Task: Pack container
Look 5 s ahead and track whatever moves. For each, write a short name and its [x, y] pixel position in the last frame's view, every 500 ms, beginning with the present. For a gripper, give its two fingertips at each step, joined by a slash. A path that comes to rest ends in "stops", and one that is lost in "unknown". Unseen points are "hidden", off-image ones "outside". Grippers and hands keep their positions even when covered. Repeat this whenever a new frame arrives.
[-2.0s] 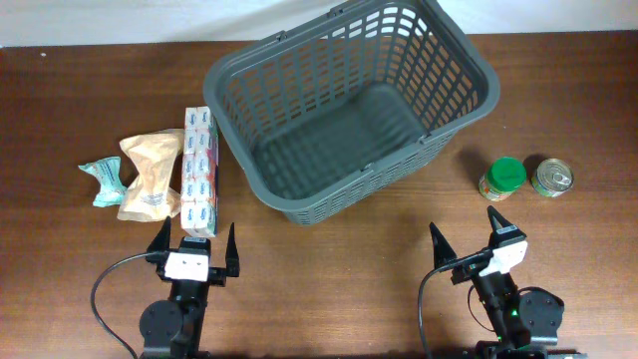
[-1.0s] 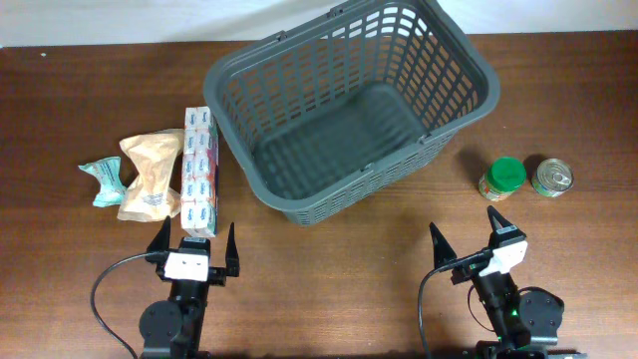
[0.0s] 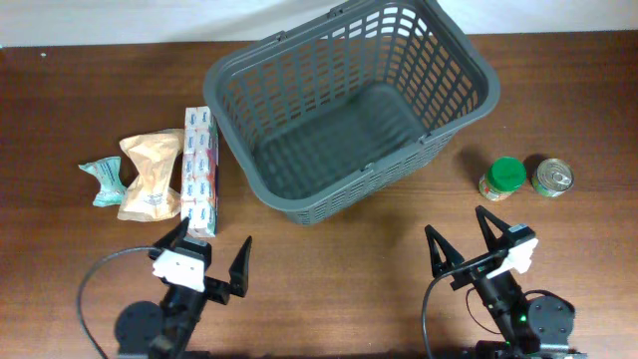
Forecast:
grey plastic basket: [351, 110] [351, 110] [351, 110] [351, 110] [351, 110] [351, 110] [351, 110] [351, 104] [358, 94] [365, 88] [367, 88]
robot's left gripper: [190, 219]/[245, 234] [140, 120]/[210, 137] [129, 93]/[202, 113] [203, 160]/[204, 160] [281, 187]/[281, 187] [323, 239]/[323, 239] [327, 234]/[327, 234] [318, 226]/[318, 226] [295, 195]/[295, 195] [261, 168]/[261, 168] [158, 101]/[161, 102]
robot's right gripper: [432, 226]/[474, 209] [473, 142]/[533, 124] [480, 74]/[534, 79] [515, 96]/[517, 96] [483, 93]/[484, 93] [470, 87]/[470, 87] [467, 100]/[467, 100] [465, 103]/[465, 103] [460, 118]/[460, 118] [452, 106]/[452, 106] [550, 41]/[550, 42]

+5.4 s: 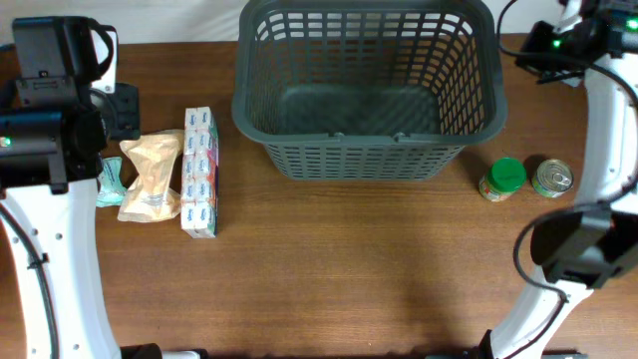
grey plastic basket: [369, 88] [366, 88] [356, 88] [345, 88] stops
Kleenex tissue multipack: [199, 172] [199, 172] [199, 172] [199, 172] [199, 172] [197, 173] [187, 155] [144, 55] [240, 24] [343, 39] [341, 74]
robot's left gripper: [102, 104]/[108, 104] [121, 109]/[128, 110] [122, 110]/[129, 110] [144, 140]/[169, 138] [188, 158]/[209, 160] [184, 176]/[220, 181] [195, 177]/[201, 178] [146, 38]/[155, 39] outside [339, 37]/[340, 46] [337, 64]/[338, 78]
robot's right gripper: [522, 61]/[522, 61] [491, 56]/[491, 56] [469, 55]/[469, 55] [595, 38]/[633, 71] outside stops

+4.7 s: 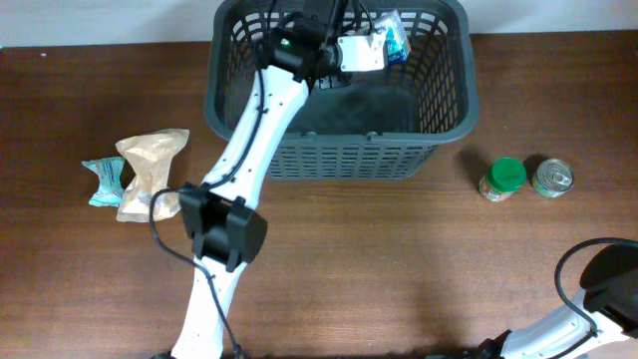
Kleenex tissue multipack: [347, 53] [337, 89] stops
tan pouch: [151, 176] [151, 176] [151, 176] [151, 176] [151, 176] [152, 176] [144, 156] [129, 123] [182, 86] [336, 44] [359, 106]
robot's left gripper: [342, 51]/[343, 60] [328, 39]/[336, 86] outside/[253, 41] [53, 117]/[119, 113] [113, 177]/[161, 171] [124, 169]/[169, 166] [144, 176]/[185, 174] [162, 175]/[163, 175] [107, 24]/[107, 24] [323, 13]/[323, 13] [364, 106]/[364, 107]

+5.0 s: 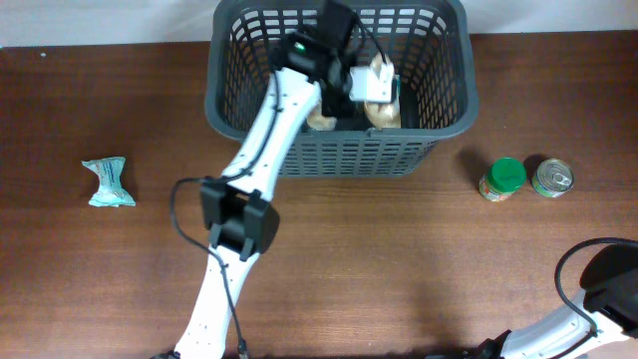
tan pouch: [358, 103] [366, 127] stops
small teal packet: [109, 182] [109, 182] [109, 182] [109, 182] [109, 182] [109, 182] [99, 160] [121, 70] [243, 39] [311, 97] [295, 119]
robot's left gripper: [363, 100]/[363, 101] [391, 103]/[391, 131] outside/[243, 8] [54, 116]/[112, 118] [91, 185]/[136, 175] [98, 185]/[135, 175] [120, 185]/[122, 184] [71, 31]/[72, 31] [311, 24]/[311, 26] [305, 108]/[305, 109] [284, 15]/[312, 64]

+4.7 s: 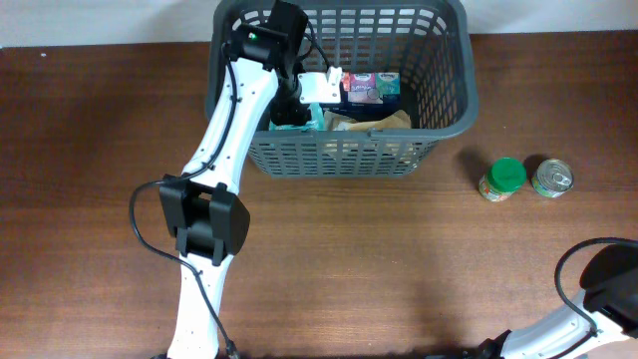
robot's left gripper: [300, 98]/[303, 121] outside/[189, 4] outside/[65, 74] [2, 93]/[73, 82] stops
robot's right gripper: outside outside outside [590, 104]/[633, 136] [555, 145]/[595, 174] [552, 145]/[588, 176] [532, 158]/[567, 187] [533, 162]/[568, 191] [532, 166]/[568, 195] [533, 166]/[564, 192] [535, 167]/[561, 190]

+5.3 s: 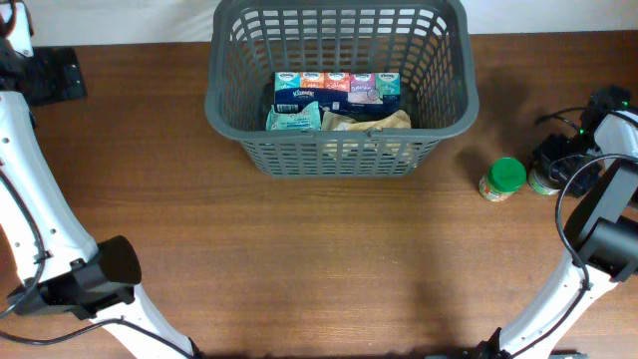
small tin can: [548, 177] [548, 177] [549, 177] [565, 155] [605, 98] hidden [400, 88] [382, 113] stops
robot's right gripper: [534, 168]/[563, 193] [534, 169]/[560, 193] [537, 174]/[557, 192] [536, 173]/[557, 192] [594, 78]/[622, 97] [427, 24]/[460, 23] [369, 100]/[395, 98] [367, 65]/[414, 57] [580, 26]/[635, 43] [514, 129]/[552, 145] [497, 145]/[538, 157]

